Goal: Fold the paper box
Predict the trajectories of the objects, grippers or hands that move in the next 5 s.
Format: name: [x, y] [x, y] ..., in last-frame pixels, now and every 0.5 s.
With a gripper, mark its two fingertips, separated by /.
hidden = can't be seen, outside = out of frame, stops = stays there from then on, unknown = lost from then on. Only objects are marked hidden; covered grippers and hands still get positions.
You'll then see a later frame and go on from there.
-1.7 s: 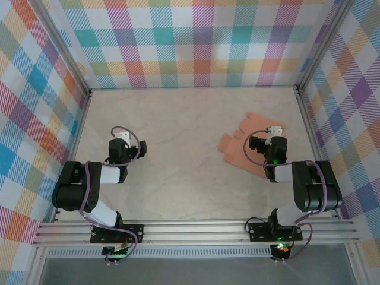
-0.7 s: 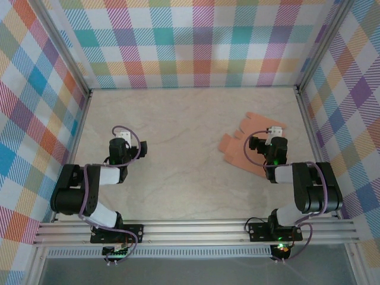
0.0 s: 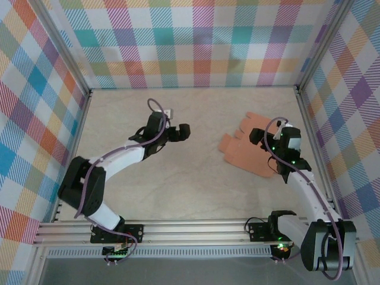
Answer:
salmon paper box: [254, 145] [254, 145] [254, 145] [252, 142] [229, 145] [211, 150] [197, 156] [197, 156] [197, 156] [196, 147] [186, 156]
robot's left gripper: [168, 129]/[187, 129] [208, 141]/[220, 139] [217, 145]/[225, 143] [225, 144]/[225, 144] [201, 148]/[201, 148] [172, 164]/[172, 164] [156, 165]/[170, 162] [161, 148]/[181, 147] [164, 147]/[184, 146] [160, 143]/[180, 142] [155, 145]/[175, 144]
robot's right gripper: [254, 131]/[272, 138] [246, 145]/[261, 150] [246, 150]/[262, 155] [246, 150]/[261, 157] [246, 147]/[260, 156] [236, 153]/[251, 161] [229, 151]/[246, 157] [219, 168]/[235, 173] [217, 179]/[221, 181] [222, 165]/[222, 165] [214, 161]/[215, 160]

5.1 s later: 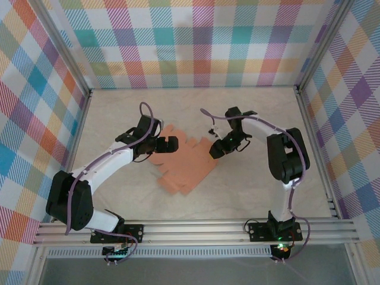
salmon paper box: [183, 159] [183, 159] [183, 159] [181, 157] [179, 157] [180, 161] [183, 164] [184, 167] [186, 167] [187, 165] [189, 164]
robot's left gripper: [154, 144]/[174, 144] [158, 141]/[168, 138] [160, 147]/[164, 146] [160, 150]/[161, 150] [159, 151]/[160, 150] [147, 143]/[161, 138] [163, 151]/[173, 149] [167, 166]/[171, 164] [168, 164]/[172, 163] [168, 163]/[173, 161] [160, 150]/[172, 148]
robot's right gripper: [211, 158]/[217, 155] [209, 156]/[223, 160] [201, 165]/[213, 174] [195, 158]/[205, 168] [199, 162]/[203, 166] [209, 158]/[209, 158] [211, 152]/[211, 152] [208, 155]/[211, 156] [213, 165]/[217, 166] [214, 167]/[214, 167] [214, 158]/[215, 158]

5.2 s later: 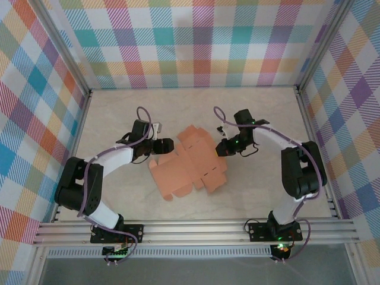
salmon paper box: [189, 163] [190, 167] [190, 168] [190, 168] [190, 169] [191, 172] [193, 172] [194, 172] [195, 172] [194, 170] [193, 168]
robot's left gripper: [160, 146]/[172, 145] [168, 150]/[175, 151] [175, 148]/[180, 148] [174, 150]/[179, 149] [179, 152]/[180, 153] [180, 158]/[180, 158] [187, 164]/[187, 164] [190, 166]/[191, 166] [189, 165]/[190, 166] [186, 161]/[193, 167] [180, 130]/[193, 136]

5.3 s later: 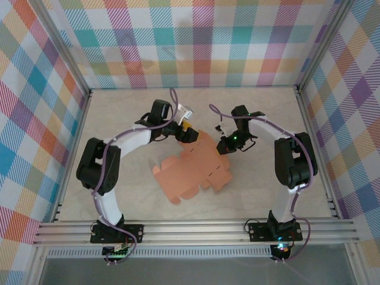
salmon paper box: [192, 167] [192, 167] [192, 166] [191, 166] [191, 165] [191, 165] [196, 163] [202, 161] [208, 159] stops
robot's left gripper: [191, 127]/[199, 134] [196, 130]/[202, 136] [203, 144]/[208, 149] [201, 144]/[206, 149] [190, 127]/[198, 131] [204, 133]/[208, 136] [185, 122]/[194, 127] [163, 121]/[179, 122] [157, 128]/[173, 125] [155, 132]/[170, 127] [155, 135]/[170, 129]
robot's right gripper: [218, 154]/[218, 154] [217, 153]/[217, 153] [216, 152]/[216, 152] [215, 151]/[215, 151] [215, 151]/[215, 151] [215, 150]/[215, 150] [223, 146]/[223, 146] [231, 139]/[232, 139] [228, 138]/[228, 138] [224, 139]/[224, 139] [215, 140]/[215, 140]

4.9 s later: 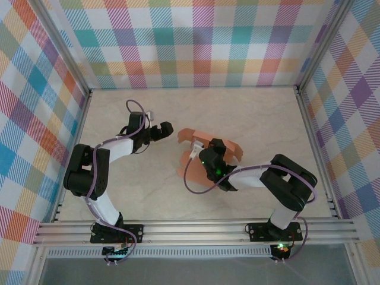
salmon paper box: [208, 157] [205, 164] [204, 170] [202, 173] stops
robot's left gripper: [155, 135]/[170, 128] [154, 136]/[169, 130] [158, 141]/[169, 137] [159, 142]/[170, 138] [161, 143]/[170, 141] [168, 154]/[175, 154] [171, 166]/[177, 167] [172, 166]/[178, 168] [175, 168]/[180, 171] [180, 167]/[184, 169] [183, 165]/[187, 166]
robot's right gripper: [217, 139]/[217, 139] [213, 146]/[213, 146] [212, 153]/[212, 153] [207, 152]/[207, 152] stops

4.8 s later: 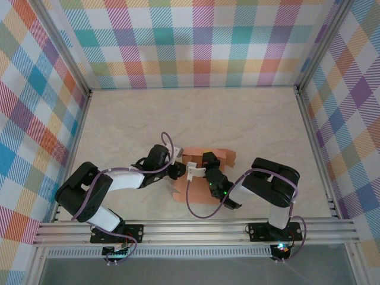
salmon paper box: [202, 174] [202, 173] [202, 172] [202, 170] [203, 170] [203, 170] [202, 169] [201, 169] [199, 168] [198, 168] [198, 164]
robot's left gripper: [182, 165]/[186, 167] [182, 163]/[187, 165] [182, 162]/[188, 164] [185, 161]/[188, 162] [184, 160]/[187, 160] [185, 157]/[190, 158] [185, 156]/[186, 156] [185, 155]/[185, 155] [182, 154]/[183, 154] [182, 153]/[183, 153] [178, 152]/[178, 152]
robot's right gripper: [206, 152]/[206, 151] [207, 152]/[207, 152] [206, 152]/[206, 152] [208, 152]/[208, 152] [208, 152]/[208, 152] [208, 152]/[208, 152] [207, 151]/[207, 151] [206, 151]/[206, 151] [204, 151]/[204, 151] [204, 151]/[204, 151] [202, 160]/[208, 149]

